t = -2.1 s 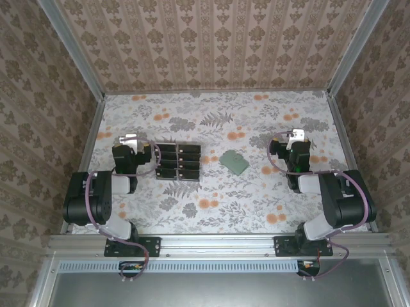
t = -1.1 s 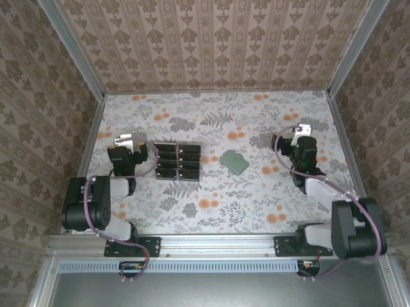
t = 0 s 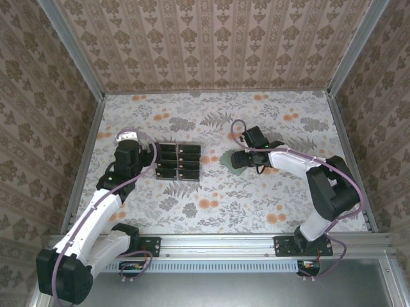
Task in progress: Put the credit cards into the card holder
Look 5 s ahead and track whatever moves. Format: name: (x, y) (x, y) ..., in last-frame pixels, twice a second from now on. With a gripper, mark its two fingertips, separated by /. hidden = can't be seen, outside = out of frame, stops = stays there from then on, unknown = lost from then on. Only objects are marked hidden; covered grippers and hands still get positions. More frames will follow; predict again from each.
green card holder: (234, 162) (234, 162) (234, 162) (238, 160) (240, 159) (240, 159) (241, 158) (244, 156) stops
robot's left gripper: (129, 150)/(153, 145) (134, 153)/(158, 148) (135, 153)/(158, 148) (136, 151)/(159, 145) (149, 146)/(172, 141) (165, 149)/(187, 146) (165, 149)/(187, 146) (165, 149)/(187, 145) (170, 147)/(192, 143) (192, 153)/(214, 152) (209, 149)/(228, 145)
robot's right gripper: (236, 162)/(253, 159) (233, 159)/(245, 155) (235, 160)/(245, 156) (239, 158)/(239, 158) (245, 150)/(245, 150) (238, 155)/(247, 153) (241, 155)/(249, 153) (247, 153)/(247, 153) (251, 155)/(251, 155) (249, 157)/(249, 157) (246, 152)/(246, 152)

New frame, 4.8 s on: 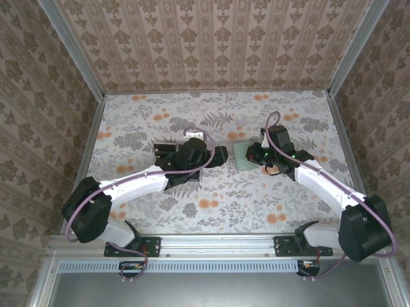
green card holder: (245, 156) (244, 155) (242, 155) (242, 156) (234, 161) stops
robot's left gripper: (203, 153)/(223, 151) (215, 146)/(233, 140) (222, 148)/(236, 143) (228, 146)/(228, 146) (225, 146)/(225, 146) stops
robot's right gripper: (247, 153)/(247, 153) (243, 151)/(243, 151) (241, 151)/(241, 151) (242, 150)/(242, 150) (247, 147)/(253, 149) (237, 156)/(246, 159) (234, 161)/(243, 163) (232, 159)/(240, 161) (237, 158)/(237, 158) (247, 157)/(247, 157) (244, 155)/(244, 155)

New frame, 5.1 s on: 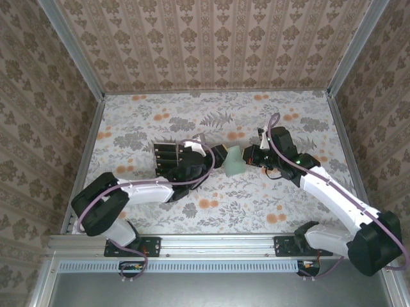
green card holder: (234, 161) (237, 168) (243, 177) (248, 185) (248, 185) (247, 185) (247, 185) (245, 182) stops
robot's left gripper: (220, 148)/(225, 146) (203, 162)/(216, 159) (198, 173)/(213, 172) (200, 177)/(216, 176) (202, 175)/(218, 176) (204, 175)/(221, 176) (211, 178)/(227, 180) (219, 175)/(233, 176) (223, 177)/(236, 177) (227, 175)/(236, 174) (228, 174)/(232, 174)
robot's right gripper: (243, 154)/(243, 154) (242, 162)/(242, 162) (243, 172)/(243, 172) (260, 185)/(264, 187) (259, 178)/(267, 182) (246, 181)/(252, 183) (258, 189)/(261, 191) (256, 186)/(259, 187) stops

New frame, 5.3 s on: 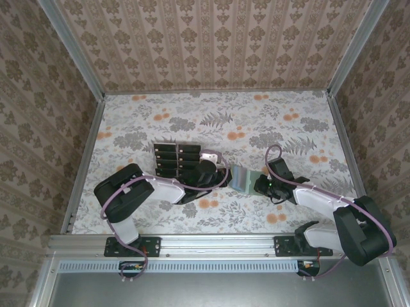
green card holder: (247, 180) (247, 179) (247, 180) (246, 184) (245, 188) (241, 189) (238, 190) (236, 190) (235, 189) (238, 190) (233, 192)
robot's left gripper: (230, 172)/(231, 172) (231, 171)/(231, 171) (236, 172)/(236, 172) (233, 174)/(233, 174) (235, 176)/(235, 176) (229, 176)/(229, 176) (228, 177)/(228, 177) (222, 180)/(222, 180) (226, 178)/(226, 178) (233, 181)/(233, 181) (215, 186)/(215, 186)
robot's right gripper: (257, 186)/(259, 187) (251, 183)/(256, 185) (254, 176)/(264, 181) (250, 176)/(260, 180) (243, 179)/(254, 183) (240, 178)/(251, 183) (233, 181)/(245, 184) (234, 184)/(246, 187) (242, 186)/(252, 190) (244, 187)/(252, 190) (244, 179)/(253, 182)

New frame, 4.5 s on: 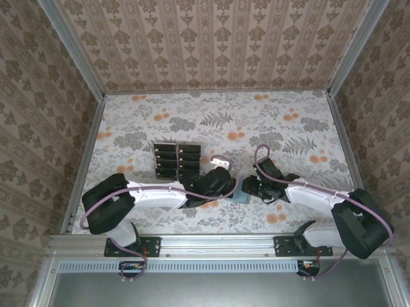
green card holder: (238, 190) (233, 192) (231, 193) (229, 193) (228, 193) (227, 193) (222, 197) (216, 201) (214, 202) (217, 201) (228, 199)
robot's left gripper: (233, 181)/(233, 181) (215, 185)/(215, 185) (195, 185)/(210, 185) (195, 184)/(210, 187) (195, 192)/(210, 196) (196, 195)/(210, 198) (191, 193)/(206, 196) (189, 192)/(204, 195) (186, 198)/(197, 200) (193, 196)/(193, 196) (209, 188)/(209, 188)
robot's right gripper: (244, 187)/(252, 190) (245, 179)/(253, 183) (233, 183)/(242, 185) (233, 186)/(243, 188) (229, 186)/(239, 188) (219, 186)/(229, 189) (212, 188)/(221, 191) (204, 189)/(214, 192) (203, 191)/(213, 193) (208, 191)/(218, 194) (219, 187)/(228, 191)

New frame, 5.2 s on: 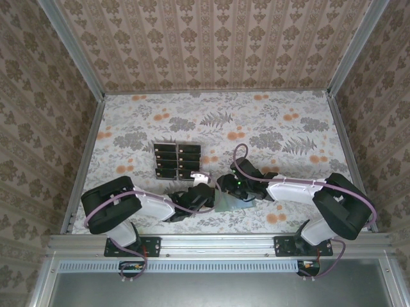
robot's left gripper: (212, 189)/(212, 189) (203, 188)/(210, 189) (198, 189)/(205, 190) (193, 186)/(200, 186) (195, 188)/(205, 190) (206, 197)/(215, 200) (208, 191)/(215, 193) (205, 182)/(212, 183) (202, 184)/(211, 187) (208, 194)/(217, 198) (209, 195)/(217, 198)
robot's right gripper: (218, 187)/(227, 191) (216, 187)/(226, 192) (209, 190)/(219, 194) (207, 177)/(219, 179) (225, 183)/(237, 183) (228, 188)/(240, 188) (230, 187)/(241, 189) (224, 186)/(235, 190) (221, 185)/(232, 189) stops

